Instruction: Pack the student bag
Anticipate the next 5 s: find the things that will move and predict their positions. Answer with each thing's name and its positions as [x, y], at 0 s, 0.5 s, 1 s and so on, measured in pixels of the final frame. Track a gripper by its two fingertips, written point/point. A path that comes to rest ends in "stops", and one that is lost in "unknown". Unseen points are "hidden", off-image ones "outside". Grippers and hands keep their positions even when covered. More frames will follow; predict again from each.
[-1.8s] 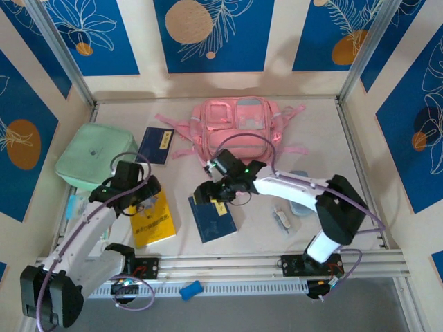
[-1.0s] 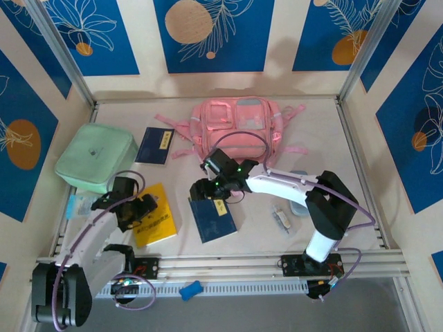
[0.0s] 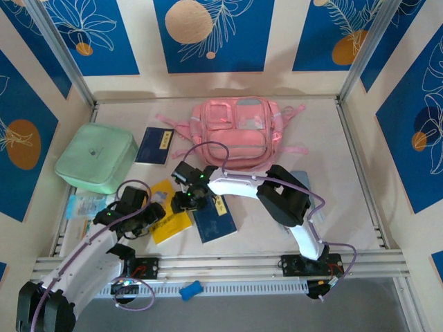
yellow book: [162, 211] [162, 211] [160, 211] [160, 211] [160, 211] [162, 209] [165, 205] [169, 202] [186, 167] [221, 155] [217, 151]
robot's left gripper: [147, 224]/[161, 214] [152, 222]/[164, 213] [149, 222]/[161, 214] [148, 222]/[160, 215] [148, 223]/[159, 215] [148, 223]/[159, 215] [148, 223]/[159, 215] [141, 211]/[157, 202] [140, 181]/[159, 172] [182, 164]/[196, 155] [201, 154]/[210, 146]
robot's right gripper: [178, 211]/[190, 208] [173, 212]/[186, 209] [170, 209]/[181, 206] [172, 208]/[184, 205] [171, 209]/[181, 207] [173, 207]/[179, 206] [174, 206]/[175, 206] [172, 200]/[173, 200] [198, 165]/[198, 165] [231, 149]/[232, 150] [233, 149]/[233, 149]

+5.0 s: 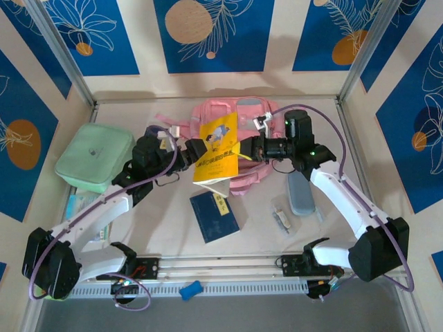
yellow book: [217, 151] [217, 151] [217, 156] [228, 153] [236, 147] [238, 146] [248, 150] [268, 153] [282, 155] [285, 156] [285, 158]
robot's left gripper: [201, 154]/[210, 146] [199, 149]/[204, 145] [200, 157]/[201, 156] [208, 151]/[209, 150] [224, 140]/[225, 139] [218, 146]/[220, 145] [218, 148]/[219, 147] [214, 147]/[227, 154] [230, 147]/[239, 163] [235, 149]/[240, 159] [237, 148]/[237, 148]
robot's right gripper: [234, 149]/[234, 149] [235, 153]/[235, 153] [234, 158]/[235, 158] [239, 159]/[248, 169] [241, 152]/[244, 164] [245, 151]/[246, 159] [246, 159]/[247, 160] [267, 159]/[268, 161] [291, 163]/[292, 165] stops

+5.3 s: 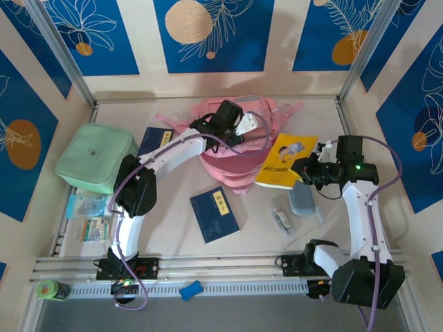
yellow book: [286, 161] [258, 169] [241, 149] [235, 141] [236, 140] [237, 137] [237, 134] [237, 134] hidden hidden hidden
robot's left gripper: [237, 130]/[237, 131] [237, 115]/[238, 116] [238, 115]/[238, 116] [237, 114]/[237, 115] [236, 116]/[236, 116] [236, 117]/[236, 118] [235, 117]/[235, 118] [230, 126]/[234, 130] [199, 154]/[213, 158] [176, 204]/[190, 202] [182, 213]/[195, 209]
robot's right gripper: [290, 169]/[291, 171] [264, 175]/[266, 177] [245, 152]/[246, 153] [240, 144]/[245, 149] [239, 160]/[241, 161] [243, 158]/[244, 158] [251, 153]/[251, 153] [255, 158]/[261, 161] [252, 184]/[262, 187] [237, 209]/[248, 210] [230, 218]/[242, 219]

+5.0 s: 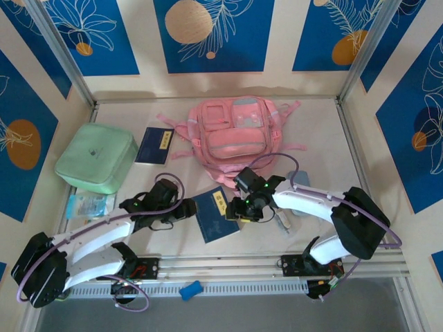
blue book with yellow label: [215, 214] [209, 214] [208, 214] [205, 213] [207, 211] [211, 208] [215, 205] [221, 183] [217, 173] [211, 170] [212, 168]
robot's left gripper: [182, 213]/[194, 209] [182, 214]/[195, 210] [186, 217]/[197, 213] [186, 217]/[197, 214] [186, 217]/[196, 214] [186, 217]/[197, 213] [177, 208]/[192, 201] [183, 197]/[196, 187] [199, 183]/[205, 175] [206, 179]/[207, 177] [208, 175]/[209, 174]
robot's right gripper: [231, 218]/[242, 219] [219, 221]/[231, 223] [220, 219]/[230, 221] [214, 219]/[224, 220] [215, 217]/[222, 219] [218, 219]/[218, 219] [222, 212]/[222, 212] [234, 188]/[234, 188] [227, 176]/[227, 176] [228, 180]/[228, 180] [229, 182]/[236, 187]

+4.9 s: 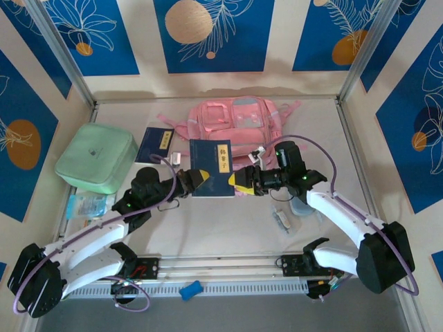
blue book with yellow label: [212, 168] [213, 166] [219, 167] [246, 163] [268, 164] [273, 164] [274, 163] [275, 163] [275, 166] [269, 165] [257, 161]
robot's left gripper: [207, 175]/[208, 175] [209, 174]/[209, 173] [207, 176]/[211, 173] [209, 160]/[220, 165] [227, 154]/[236, 165] [236, 148]/[243, 160] [240, 160]/[245, 170] [244, 169]/[245, 170] [246, 159]/[246, 159] [243, 138]/[244, 138] [243, 137]/[243, 137]
robot's right gripper: [229, 182]/[237, 187] [226, 179]/[228, 182] [230, 182]/[230, 182] [256, 177]/[257, 177] [275, 178]/[275, 178] [278, 178]/[279, 178] [279, 177]/[279, 178] [280, 177]/[280, 178] [281, 181]/[281, 181] [264, 188]/[264, 189] [248, 169]/[249, 170]

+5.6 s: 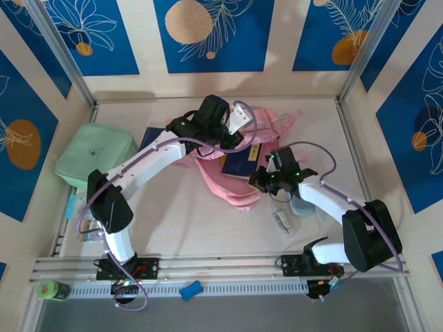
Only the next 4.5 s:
blue book with yellow label: [244, 157] [243, 152] [243, 147] [242, 145] hidden hidden hidden hidden hidden hidden
robot's left gripper: [242, 137]/[242, 138] [242, 137]/[242, 137] [239, 139]/[239, 139] [232, 153]/[238, 159] [183, 162]/[195, 164] [153, 162]/[170, 160] [152, 136]/[173, 134] [151, 128]/[172, 125] [146, 135]/[165, 130] [147, 153]/[165, 146]
robot's right gripper: [251, 182]/[252, 183] [252, 171]/[252, 171] [253, 168]/[256, 170] [252, 179]/[259, 181] [219, 187]/[228, 188] [199, 184]/[208, 184] [198, 182]/[208, 182] [202, 179]/[211, 179] [206, 176]/[215, 177] [211, 179]/[221, 180]

